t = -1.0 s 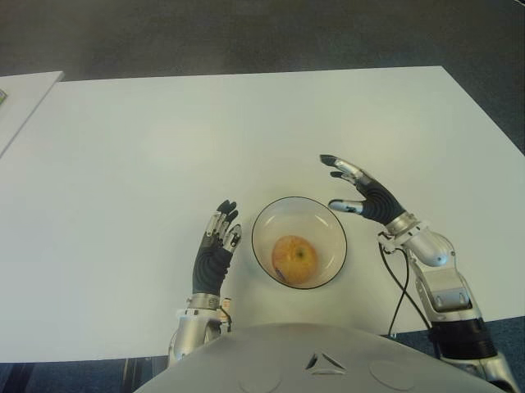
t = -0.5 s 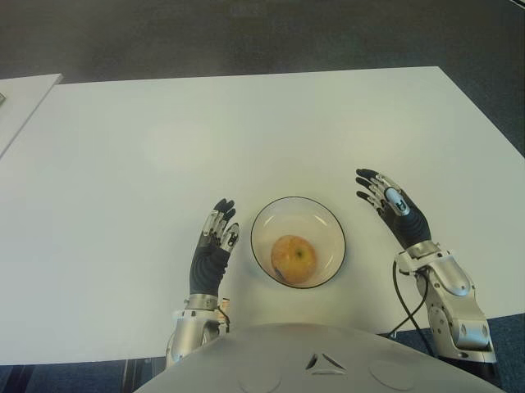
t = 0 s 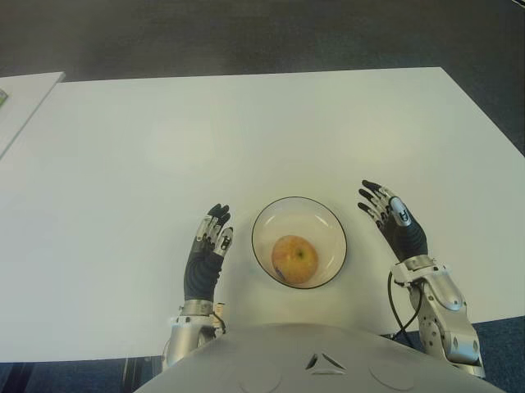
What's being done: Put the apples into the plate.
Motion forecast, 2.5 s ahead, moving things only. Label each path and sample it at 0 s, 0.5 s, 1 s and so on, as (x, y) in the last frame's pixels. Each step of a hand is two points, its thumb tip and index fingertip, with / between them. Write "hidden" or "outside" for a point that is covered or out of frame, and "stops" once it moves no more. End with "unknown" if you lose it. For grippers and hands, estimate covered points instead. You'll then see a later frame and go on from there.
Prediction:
left robot hand: (231, 228)/(218, 205) (224, 237)/(209, 214) (227, 236)/(211, 212) (229, 235)/(213, 210) (229, 234)/(214, 205) (230, 233)/(215, 201)
right robot hand: (392, 199)/(363, 182) (381, 227)/(359, 207) (375, 232)/(362, 207) (370, 236)/(365, 206) (364, 234)/(364, 202) (359, 233)/(363, 200)

